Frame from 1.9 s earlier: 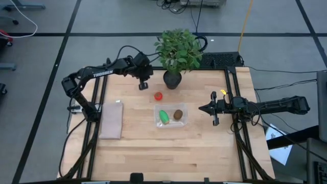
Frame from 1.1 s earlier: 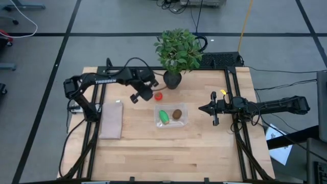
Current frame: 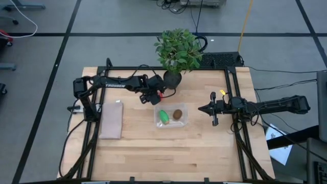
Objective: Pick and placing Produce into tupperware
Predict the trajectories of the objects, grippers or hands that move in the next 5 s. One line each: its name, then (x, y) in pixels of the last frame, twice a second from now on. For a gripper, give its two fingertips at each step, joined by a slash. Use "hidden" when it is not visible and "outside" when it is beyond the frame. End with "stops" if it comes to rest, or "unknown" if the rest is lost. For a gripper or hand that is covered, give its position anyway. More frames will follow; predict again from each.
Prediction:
red tomato: (158, 96) (158, 96) (158, 96) (158, 96) (158, 96) (158, 96) (158, 96) (158, 94) (157, 91) (151, 91) (142, 92)
robot's left gripper: (164, 93)/(156, 97) (163, 91)/(155, 97) (163, 92)/(155, 98) (163, 93)/(155, 98) (163, 93)/(155, 99) (162, 94)/(155, 99) (161, 93)/(155, 97) (160, 91)/(154, 96) (161, 88)/(155, 94) (155, 85)/(151, 93) (143, 89)/(139, 98)

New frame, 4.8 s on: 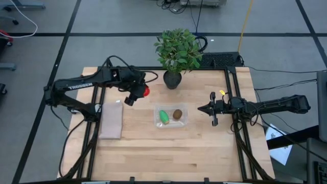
red tomato: (145, 91) (136, 92) (132, 95) (134, 98) (137, 102) (140, 104) (142, 104) (141, 104) (150, 103) (160, 105) (165, 108)
robot's left gripper: (148, 88)/(144, 96) (140, 89)/(136, 98) (130, 90)/(127, 100) (135, 96)/(133, 106) (139, 96)/(137, 105) (143, 103)/(140, 112) (143, 100)/(141, 109) (143, 100)/(141, 109) (147, 95)/(146, 104) (162, 101)/(160, 110) (170, 105)/(168, 113)

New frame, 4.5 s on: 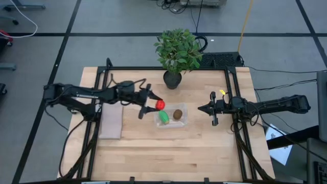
red tomato: (160, 105) (165, 108) (169, 111) (169, 111) (170, 112) (170, 113) stops
robot's left gripper: (162, 101)/(160, 110) (170, 105)/(168, 113) (173, 109)/(170, 117) (169, 107)/(169, 114) (172, 109)/(171, 117) (172, 110)/(171, 117) (171, 109)/(170, 117) (170, 110)/(169, 117) (171, 109)/(169, 118) (174, 107)/(171, 116) (170, 110)/(169, 113)

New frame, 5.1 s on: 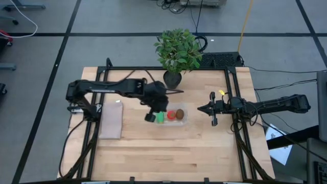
robot's left gripper: (166, 111)/(166, 112) (151, 108)/(151, 108) (137, 105)/(137, 105) (131, 105)/(131, 105) (128, 112)/(128, 112) (129, 113)/(129, 113) (129, 113)/(129, 113) (126, 112)/(126, 112) (126, 112)/(126, 113) (125, 112)/(125, 114) (124, 116)/(123, 117)
robot's right gripper: (198, 109)/(198, 109) (198, 108)/(198, 108) (198, 108)/(198, 108) (198, 107)/(198, 107) (198, 107)/(198, 107) (199, 105)/(199, 105) (202, 103)/(202, 103) stops

